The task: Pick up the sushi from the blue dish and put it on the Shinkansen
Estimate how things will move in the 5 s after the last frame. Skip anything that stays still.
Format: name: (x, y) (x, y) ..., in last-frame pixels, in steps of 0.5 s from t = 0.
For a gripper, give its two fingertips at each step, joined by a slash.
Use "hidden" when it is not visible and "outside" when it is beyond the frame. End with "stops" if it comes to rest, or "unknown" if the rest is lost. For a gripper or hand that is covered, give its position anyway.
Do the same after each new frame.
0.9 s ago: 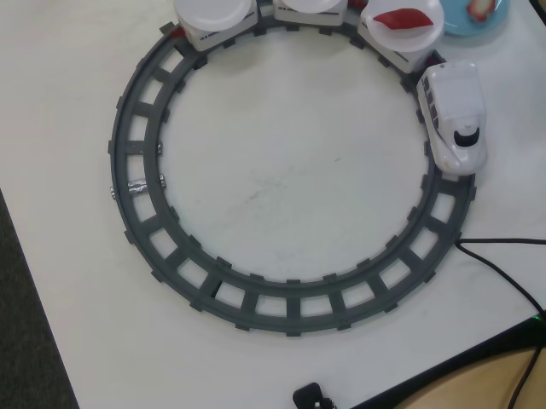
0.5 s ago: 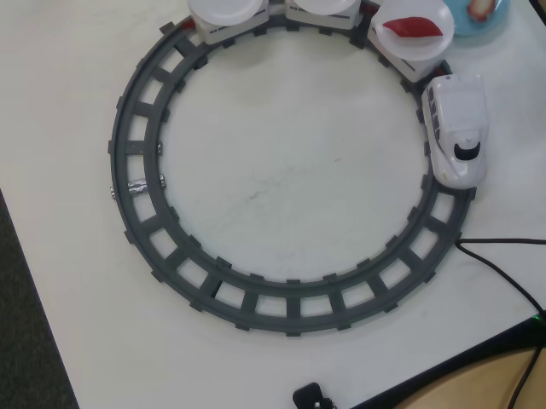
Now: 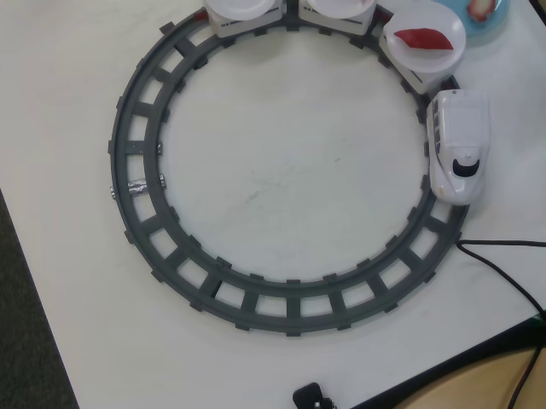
white Shinkansen toy locomotive: (459, 146) (459, 162) (457, 177) (453, 192) (446, 207) (440, 221) (431, 235) (420, 248) (407, 260) (393, 272) (378, 280)
train car with white plate: (423, 46) (433, 58) (442, 71) (450, 84) (456, 99) (461, 114) (463, 129) (464, 146) (464, 162) (461, 179) (456, 194)
train car with white plate: (339, 0) (354, 3) (369, 10) (383, 17) (396, 25) (408, 33) (420, 43) (431, 54) (441, 68) (449, 83) (454, 97)
train car with white plate: (244, 0) (258, 0) (273, 0) (289, 0) (304, 0) (320, 0) (335, 0) (350, 2) (365, 7) (380, 15) (393, 23)
red tuna sushi: (424, 40) (433, 53) (441, 66) (448, 80) (453, 95) (457, 111) (459, 126) (460, 142) (459, 158) (455, 174) (450, 189)
orange shrimp sushi: hidden (363, 0) (379, 0) (394, 3) (406, 10) (417, 19) (429, 29) (440, 42) (449, 56) (457, 71) (462, 86)
white robot gripper: outside outside (468, 6)/(493, 14) (470, 5)/(492, 12) outside outside outside outside outside (408, 2)/(426, 9) (409, 7)/(427, 13)

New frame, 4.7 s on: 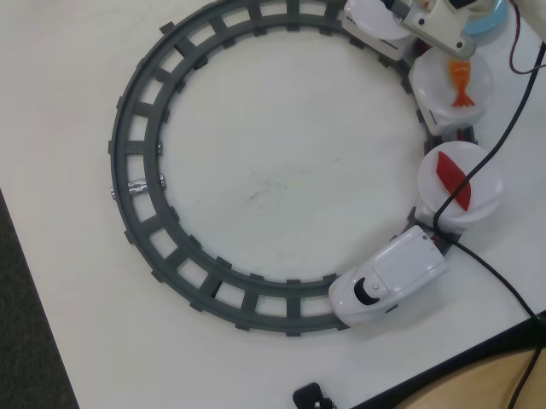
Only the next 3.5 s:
red and white octopus sushi: hidden hidden hidden (424, 31) (428, 38) (433, 50) (441, 64) (448, 78)
white Shinkansen toy locomotive: (387, 276) (373, 283) (358, 290) (344, 296) (327, 299) (309, 302) (289, 304) (271, 303)
train car with white plate: (459, 186) (454, 199) (448, 213) (441, 227) (431, 239) (420, 251) (405, 263) (392, 273)
train car with white plate: (451, 89) (456, 102) (461, 116) (463, 128) (464, 142) (465, 158) (462, 173) (458, 189)
train car with white plate: (386, 18) (397, 26) (409, 33) (419, 43) (428, 53) (438, 65) (446, 78) (454, 92)
red tuna sushi: (453, 181) (448, 195) (442, 209) (435, 221) (425, 233) (414, 246) (401, 258) (386, 268)
orange shrimp sushi: (460, 78) (464, 92) (468, 106) (472, 120) (473, 136) (473, 153) (470, 170) (466, 187)
white robot gripper: (408, 2)/(426, 9) (409, 10)/(427, 17) (411, 18)/(429, 25) (412, 23)/(436, 32) outside outside outside outside

